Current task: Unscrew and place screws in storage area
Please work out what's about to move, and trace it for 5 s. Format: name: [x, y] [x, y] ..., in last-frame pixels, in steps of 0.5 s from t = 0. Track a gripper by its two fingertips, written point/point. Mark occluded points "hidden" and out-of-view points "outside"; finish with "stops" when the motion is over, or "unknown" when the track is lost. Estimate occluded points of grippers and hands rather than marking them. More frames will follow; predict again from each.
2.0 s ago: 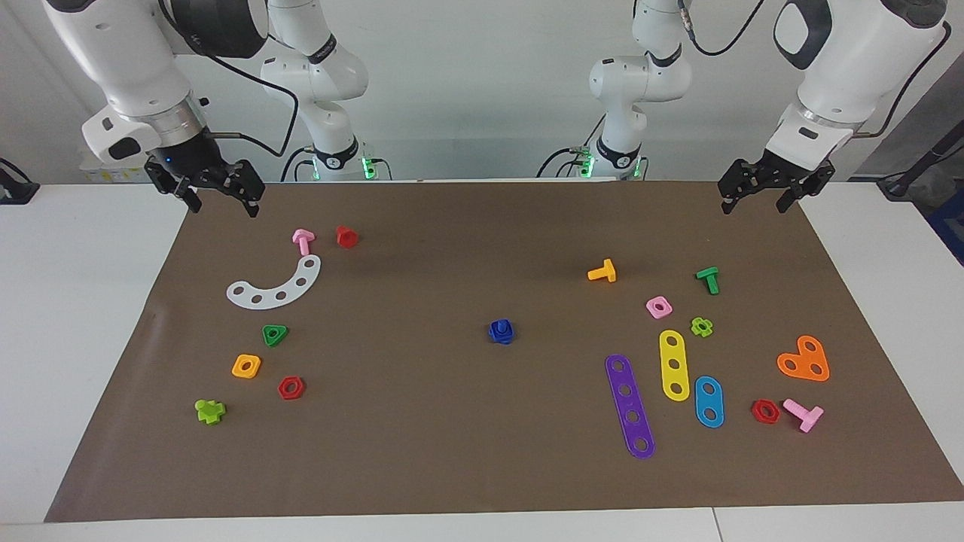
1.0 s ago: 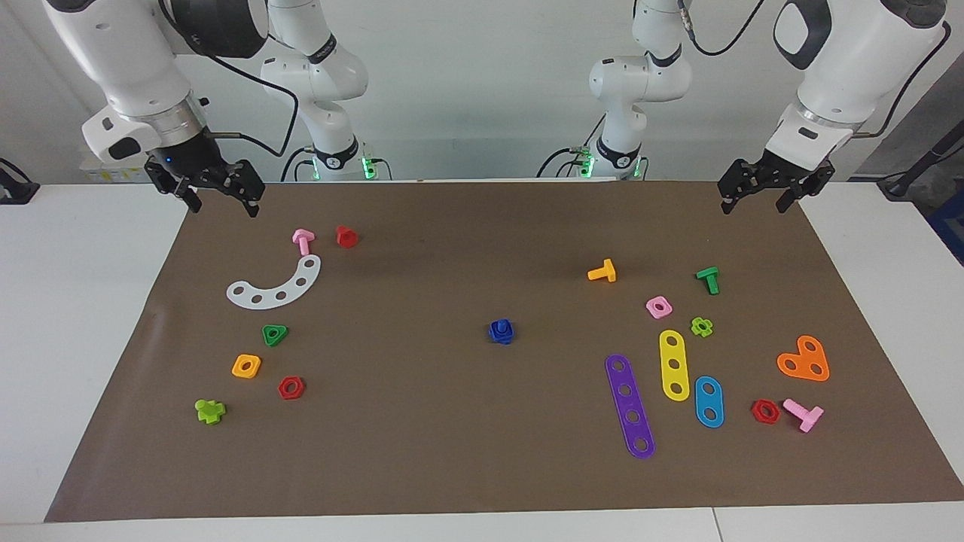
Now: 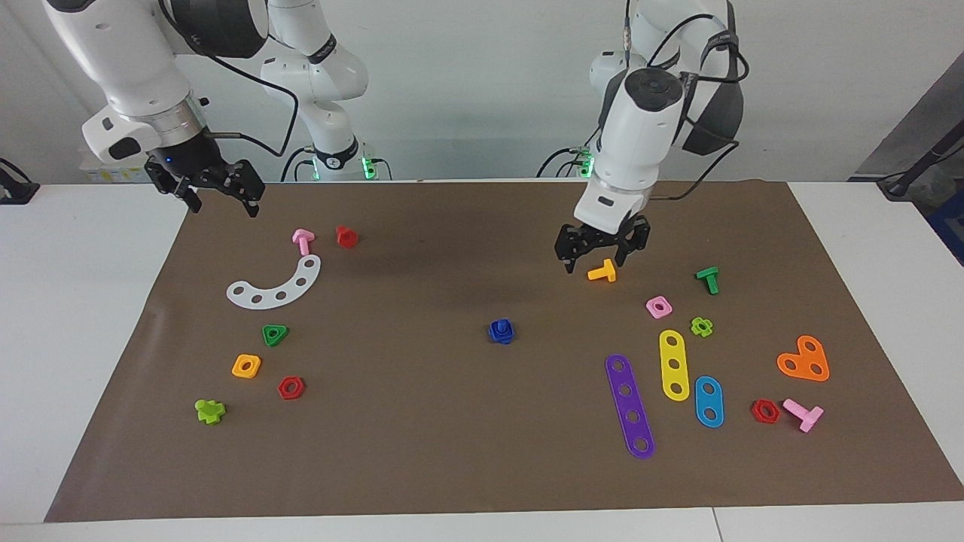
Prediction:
blue square nut: [502, 327] [502, 327] [502, 327] [502, 327] [502, 327] [502, 327] [502, 327] [503, 327] [506, 325] [508, 322] [526, 329]
robot's left gripper: [570, 270]/[616, 264] [508, 315]/[551, 307] [489, 338]/[530, 331] [487, 336]/[525, 330] [487, 335]/[523, 330] [488, 334]/[519, 330] [490, 334]/[517, 330] [492, 335]/[515, 331] [493, 335]/[514, 332] [497, 330]/[517, 327] [503, 328]/[524, 323]

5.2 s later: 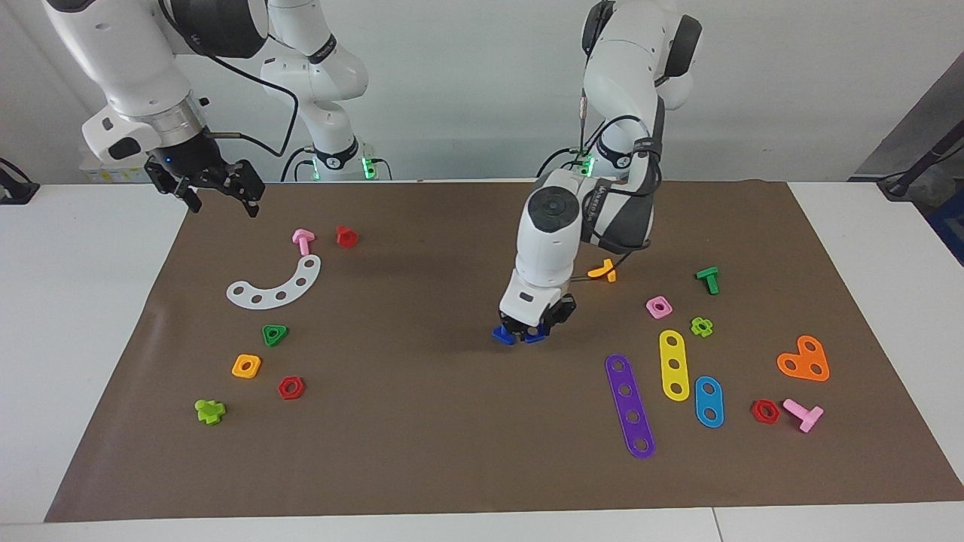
blue square nut: [535, 334] [591, 344] [626, 342] [624, 331] stops
blue triangular-head screw: [503, 333] [503, 333] [503, 333] [503, 333] [503, 333] [503, 333] [503, 333] [503, 333] [503, 333] [490, 332] [439, 328]
robot's left gripper: [522, 336]/[543, 331] [596, 341]/[619, 339] [617, 338]/[638, 339] [612, 327]/[645, 330] [651, 310]/[695, 312] [718, 276]/[763, 280] [740, 228]/[789, 230] [740, 209]/[790, 209] [739, 205]/[789, 205] [744, 210]/[794, 210] [745, 212]/[796, 211]
robot's right gripper: [198, 208]/[252, 213] [198, 208]/[252, 213] [198, 208]/[252, 212] [240, 233]/[295, 233] [394, 276]/[441, 276] [472, 302]/[516, 302] [486, 328]/[524, 328] [491, 331]/[517, 330] [494, 329]/[512, 329] [499, 330]/[507, 330] [445, 324]/[454, 325]

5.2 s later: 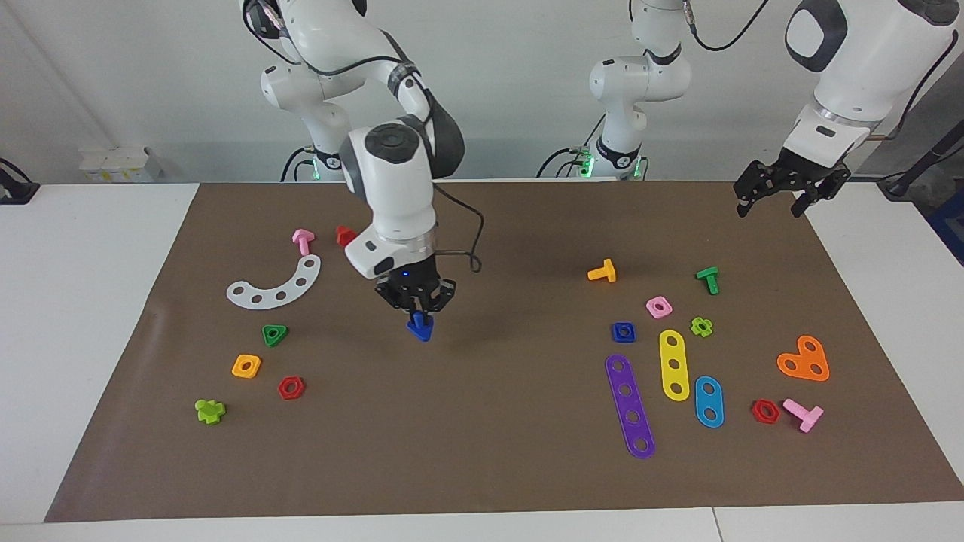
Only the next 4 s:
blue triangular-head screw: [420, 327] [336, 328] [315, 331] [306, 335] stops
robot's right gripper: [399, 319]/[408, 320] [323, 321]/[332, 322] [308, 326]/[317, 327] [297, 326]/[311, 327] [263, 308]/[307, 313] [205, 209]/[256, 216] [197, 176]/[250, 180] [199, 195]/[255, 198] [208, 200]/[262, 203]

